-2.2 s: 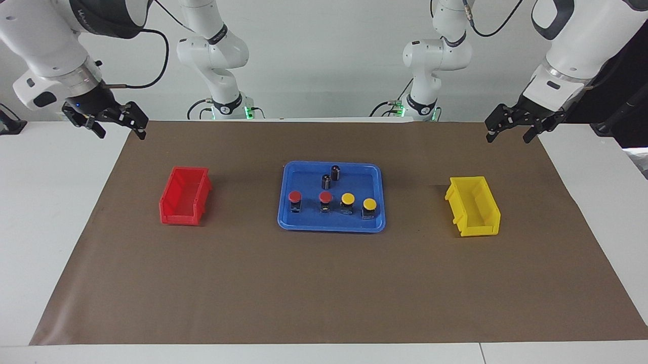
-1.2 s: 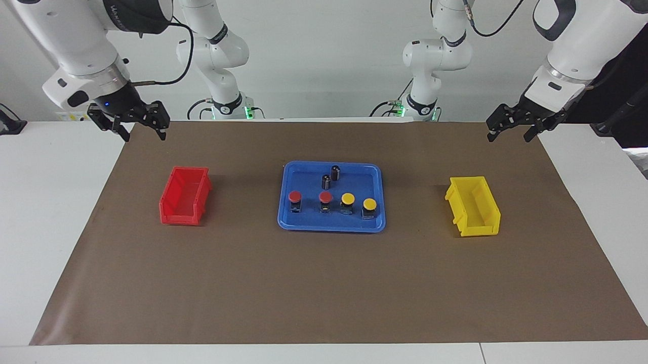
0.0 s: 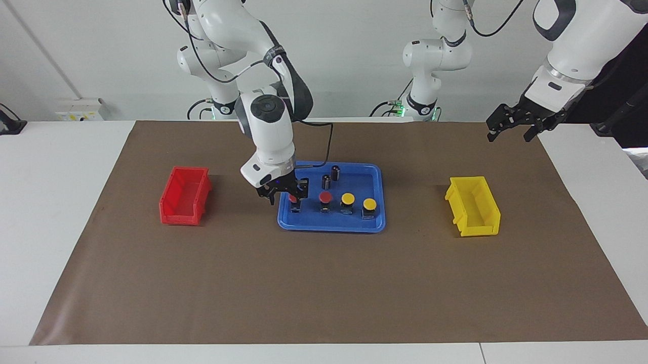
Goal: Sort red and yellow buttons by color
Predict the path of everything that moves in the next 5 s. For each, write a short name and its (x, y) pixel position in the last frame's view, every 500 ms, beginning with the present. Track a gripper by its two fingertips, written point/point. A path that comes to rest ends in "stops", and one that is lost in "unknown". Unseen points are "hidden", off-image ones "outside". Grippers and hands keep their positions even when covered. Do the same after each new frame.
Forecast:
red push button: (295, 201) (295, 201) (295, 201) (295, 201) (294, 200) (225, 185) (198, 181) (186, 181) (183, 183) (188, 183) (189, 184)
robot's left gripper: (492, 139)/(526, 139) (492, 139)/(526, 139) (492, 139)/(526, 139) (492, 139)/(526, 139) (492, 139)/(526, 139) (488, 150)/(521, 149) (400, 176)/(429, 173) (372, 197)/(394, 194) (362, 204)/(383, 201) (359, 208)/(378, 205) (361, 208)/(373, 206)
robot's right gripper: (273, 203)/(297, 204) (277, 203)/(299, 203) (283, 201)/(304, 201) (285, 199)/(303, 199) (288, 198)/(300, 198) (211, 180)/(225, 180) (177, 175)/(190, 173) (177, 178)/(190, 177) (175, 181)/(187, 179) (181, 182)/(193, 181) (179, 182)/(196, 181)

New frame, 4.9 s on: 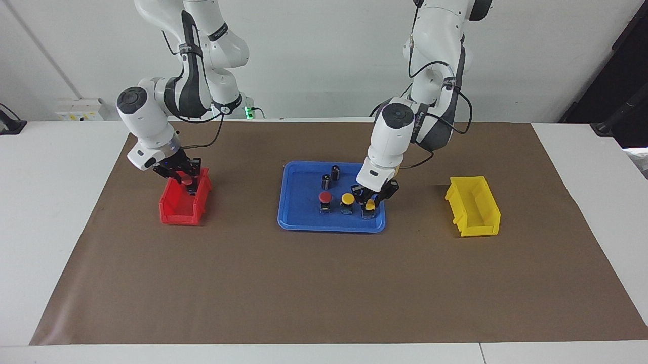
red push button: (325, 201) (325, 201) (325, 201) (325, 201) (325, 201) (325, 201) (285, 194) (240, 187) (203, 188) (179, 194) (178, 196)
yellow push button: (370, 208) (373, 196) (444, 194) (485, 192) (477, 196) (471, 199) stops
robot's left gripper: (362, 208)/(374, 206) (364, 196)/(376, 194) (442, 192)/(455, 189) (485, 190)/(497, 188) (476, 192)/(488, 190) (469, 199)/(480, 197) (467, 200)/(478, 198) (465, 199)/(480, 198) (475, 191)/(492, 189) (494, 141)/(527, 139) (462, 156)/(495, 154)
robot's right gripper: (181, 182)/(195, 181) (172, 180)/(191, 178) (244, 178)/(266, 178) (317, 201)/(340, 203) (314, 205)/(335, 206) (316, 201)/(335, 202) (318, 202)/(330, 203) (278, 199)/(291, 199) (171, 181)/(186, 181) (170, 192)/(184, 191) (169, 195)/(182, 194)

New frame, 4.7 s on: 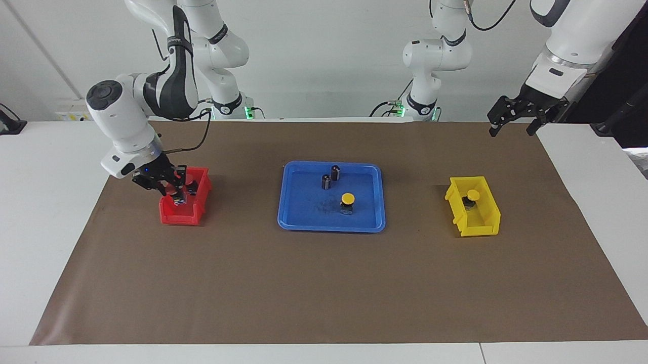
yellow push button: (347, 203) (347, 203) (347, 203) (347, 203) (350, 199) (388, 198) (458, 203) (485, 212) (481, 214) (478, 217) (478, 218)
robot's left gripper: (494, 134)/(529, 133) (405, 169)/(436, 168) (346, 197)/(374, 193) (336, 204)/(362, 199) (342, 207)/(354, 204) (370, 196)/(382, 192) (467, 203)/(481, 201) (485, 212)/(498, 211) (484, 215)/(496, 212) (484, 218)/(494, 214) (479, 224)/(489, 220)
robot's right gripper: (166, 194)/(180, 192) (170, 197)/(183, 195) (175, 200)/(188, 199) (175, 202)/(188, 200) (173, 202)/(190, 200) (170, 200)/(188, 198) (161, 190)/(180, 187) (129, 158)/(165, 153) (118, 147)/(155, 145) stops

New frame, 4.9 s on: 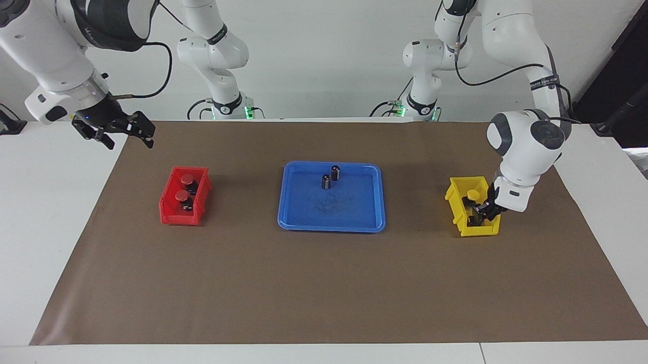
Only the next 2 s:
robot's left gripper: (479, 224)/(489, 220) (479, 224)/(489, 220) (481, 224)/(499, 217) (493, 196)/(523, 190) (505, 164)/(539, 161)

